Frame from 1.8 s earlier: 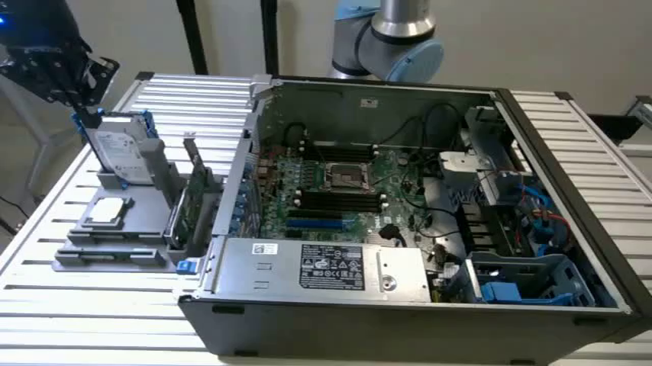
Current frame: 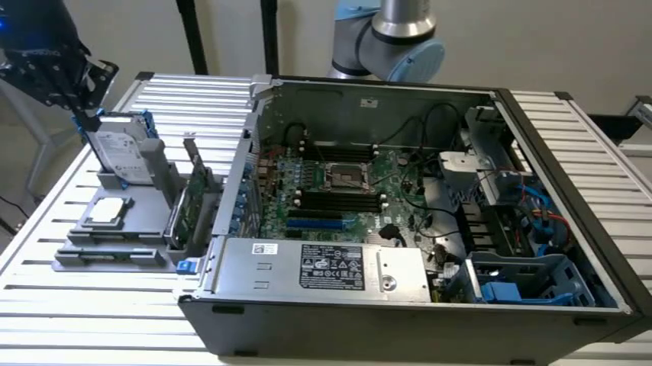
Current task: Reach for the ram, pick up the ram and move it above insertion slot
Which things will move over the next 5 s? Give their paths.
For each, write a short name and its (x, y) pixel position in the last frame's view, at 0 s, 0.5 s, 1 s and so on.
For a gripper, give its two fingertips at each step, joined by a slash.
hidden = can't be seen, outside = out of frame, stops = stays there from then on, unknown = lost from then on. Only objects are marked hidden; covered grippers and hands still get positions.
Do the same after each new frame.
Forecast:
gripper: (95, 128)/(95, 128) (90, 138)/(90, 138) (84, 150)/(83, 150) (79, 160)/(79, 160) (78, 166)/(77, 166) stops

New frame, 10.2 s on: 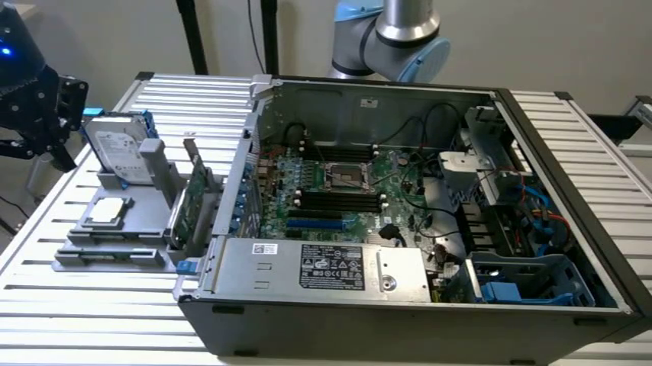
gripper: (71, 168)/(70, 169) (70, 169)/(70, 169) (70, 169)/(70, 169) (71, 170)/(71, 170) (73, 170)/(73, 171) (73, 171)/(73, 171) (73, 170)/(73, 171) (74, 168)/(71, 174) (78, 164)/(68, 181) (81, 168)/(69, 188) (83, 175)/(72, 195)

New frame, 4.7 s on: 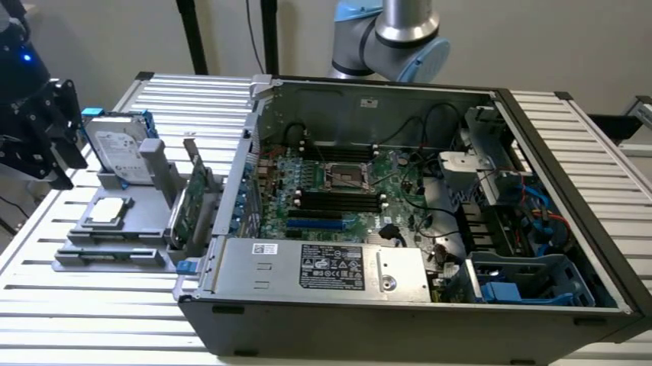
gripper: (82, 170)/(70, 191) (84, 178)/(73, 198) (84, 186)/(74, 207) (85, 193)/(76, 214) (87, 200)/(78, 221) (89, 207)/(80, 228) (91, 212)/(83, 233) (93, 217)/(85, 239) (95, 223)/(87, 244) (97, 228)/(90, 250) (100, 233)/(92, 254)

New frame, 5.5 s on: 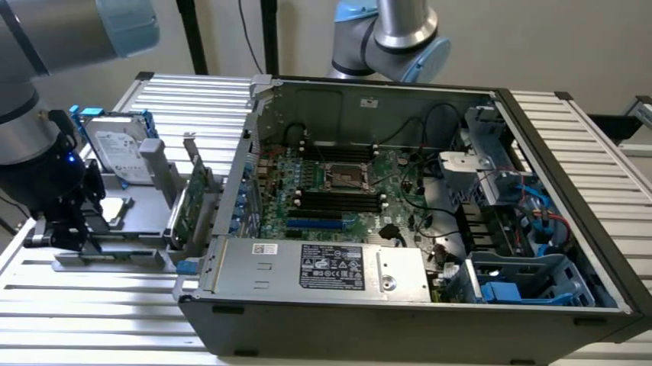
gripper: (102, 237)/(95, 258) (104, 240)/(98, 261) (107, 244)/(100, 265) (109, 248)/(103, 269) (112, 251)/(106, 272) (114, 252)/(108, 273) (113, 257)/(110, 268) (112, 261)/(112, 264) stops

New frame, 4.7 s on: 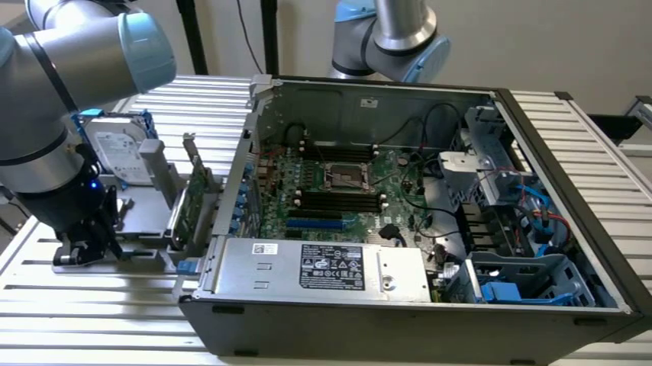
green RAM stick: (109, 256) (109, 256) (109, 255) (108, 254) (104, 249) (99, 243) (95, 234) (91, 222) (87, 210) (83, 198) (82, 185)
gripper: (113, 261)/(113, 264) (114, 261)/(113, 263) (114, 261)/(113, 263) (113, 260)/(112, 262) (111, 256)/(110, 259) (106, 249)/(105, 251) (100, 239)/(99, 241) (95, 227)/(94, 229) (95, 212)/(94, 214) (95, 197)/(94, 200) (98, 183)/(96, 185)

